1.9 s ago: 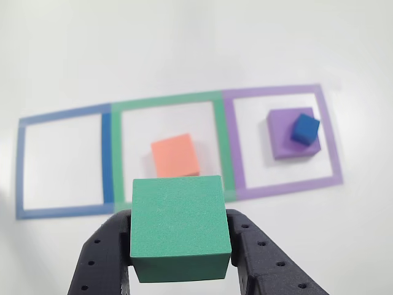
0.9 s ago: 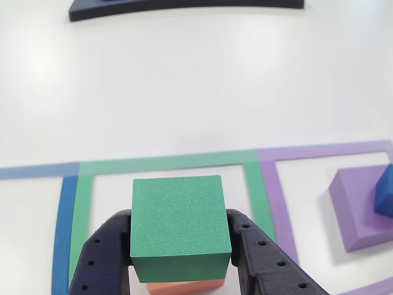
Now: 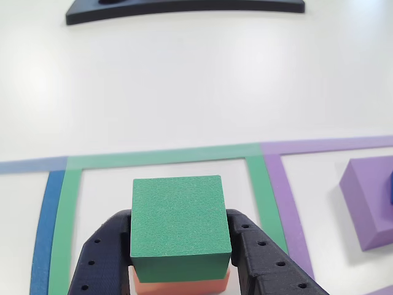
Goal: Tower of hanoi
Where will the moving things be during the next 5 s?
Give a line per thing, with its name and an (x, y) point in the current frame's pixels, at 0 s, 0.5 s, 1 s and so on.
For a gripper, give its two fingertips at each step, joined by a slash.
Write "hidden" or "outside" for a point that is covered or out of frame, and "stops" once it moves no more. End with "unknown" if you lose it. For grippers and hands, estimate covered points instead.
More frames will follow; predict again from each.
green block: (180, 228) (180, 228) (180, 228) (179, 233) (176, 256) (164, 271) (118, 254) (73, 238) (24, 235) (0, 294) hidden
small blue cube: (392, 184) hidden hidden hidden hidden (376, 216) (302, 189) (228, 161) (165, 143) (155, 175) (148, 200)
large purple block: (388, 202) (390, 202) (392, 201) (390, 205) (376, 222) (352, 231) (284, 201) (217, 172) (159, 154) (149, 194) (142, 222)
black robot gripper: (128, 212)/(229, 211) (128, 212)/(229, 211) (128, 212)/(229, 211) (128, 212)/(229, 211) (129, 212)/(227, 211) (128, 212)/(225, 211) (125, 212)/(225, 211) (122, 212)/(225, 211) (98, 214)/(225, 211) (78, 215)/(225, 211) (79, 215)/(225, 211)

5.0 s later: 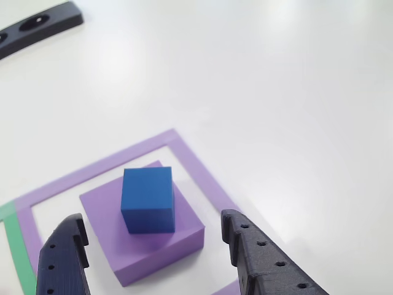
green block: hidden hidden hidden hidden hidden hidden hidden (130, 175) (168, 156) (186, 195) (189, 252)
small blue cube: (148, 200) (159, 221) (167, 236) (166, 228) (182, 225) (193, 225) stops
large purple block: (142, 222) (152, 242) (159, 257) (157, 250) (156, 248) (175, 262) (210, 225) (248, 150) (286, 134) (326, 173) (360, 222)
black robot gripper: (79, 215)/(225, 211) (80, 215)/(225, 211) (86, 215)/(225, 211) (107, 213)/(225, 211) (140, 212)/(227, 211) (156, 212)/(228, 211) stops

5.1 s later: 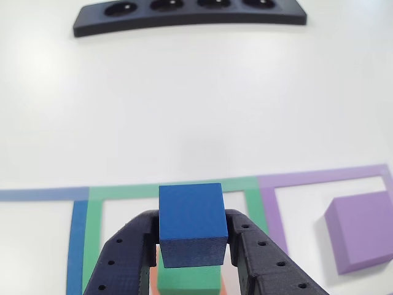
green block: (189, 263) (190, 262) (191, 261) (191, 262) (188, 273) (185, 283) (175, 283) (138, 236) (102, 192) hidden hidden
small blue cube: (193, 225) (193, 225) (193, 225) (193, 228) (193, 245) (192, 261) (183, 267) (137, 229) (99, 184) hidden hidden
large purple block: (366, 232) (375, 230) (384, 228) (389, 229) (383, 239) (377, 249) (357, 248) (280, 197) (205, 148) (171, 171) (138, 193)
black robot gripper: (156, 212)/(228, 211) (156, 212)/(228, 211) (156, 212)/(228, 211) (151, 212)/(228, 211) (124, 214)/(227, 211) (97, 215)/(226, 211) (97, 215)/(225, 211) (185, 213)/(225, 211) (178, 215)/(225, 211) (104, 221)/(225, 211) (30, 227)/(225, 211)

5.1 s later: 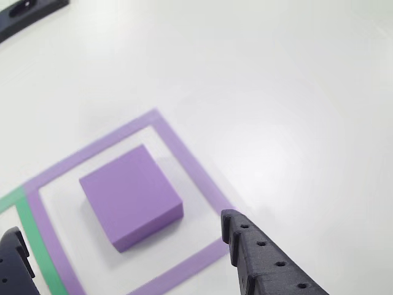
large purple block: (131, 198) (117, 212) (102, 227) (99, 234) (106, 237) (112, 240) (120, 234) (128, 228) (137, 222) (145, 216) (153, 211)
black robot gripper: (15, 228)/(225, 211) (15, 228)/(225, 211) (15, 228)/(225, 211) (12, 229)/(225, 211) (6, 231)/(225, 211) (0, 233)/(225, 211) (6, 231)/(225, 211) (12, 229)/(225, 211) (24, 226)/(226, 211) (47, 222)/(228, 211) (69, 217)/(230, 211)

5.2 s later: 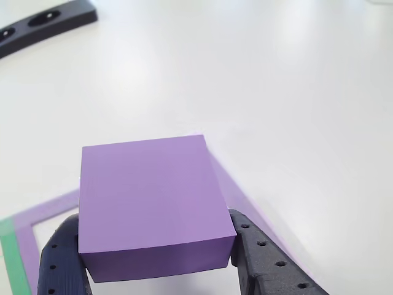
green block: hidden hidden hidden hidden (260, 219) (311, 244) (375, 258) (392, 286) hidden hidden hidden
small blue cube: hidden hidden hidden hidden (270, 215) (329, 234) (392, 245) hidden hidden hidden hidden
large purple block: (156, 208) (156, 208) (156, 208) (156, 208) (156, 208) (156, 208) (156, 208) (156, 208) (156, 208) (156, 216) (156, 223)
black robot gripper: (78, 216)/(230, 211) (78, 216)/(230, 211) (78, 216)/(230, 211) (78, 216)/(230, 211) (78, 216)/(230, 211) (78, 216)/(230, 211) (78, 216)/(230, 211) (78, 216)/(230, 211) (78, 216)/(230, 211) (67, 217)/(228, 211) (57, 218)/(226, 211)

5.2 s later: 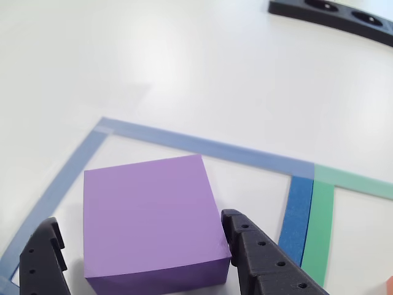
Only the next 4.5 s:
green block: hidden hidden hidden (238, 170) (198, 192) (159, 213) (149, 231) (144, 235) (139, 243) (149, 259)
small blue cube: hidden hidden hidden (243, 164) (203, 181) (162, 198) (153, 206) (148, 208) (141, 215) (152, 231)
large purple block: (156, 226) (143, 207) (130, 188) (117, 168) (61, 197) (6, 225) (0, 238) (0, 239) hidden (0, 253)
black robot gripper: (53, 219)/(225, 211) (99, 217)/(225, 211) (146, 216)/(225, 211) (193, 214)/(225, 211) (132, 215)/(225, 211) (71, 216)/(225, 211) (65, 218)/(225, 211) (65, 217)/(225, 211) (65, 217)/(225, 211) (85, 214)/(225, 211)

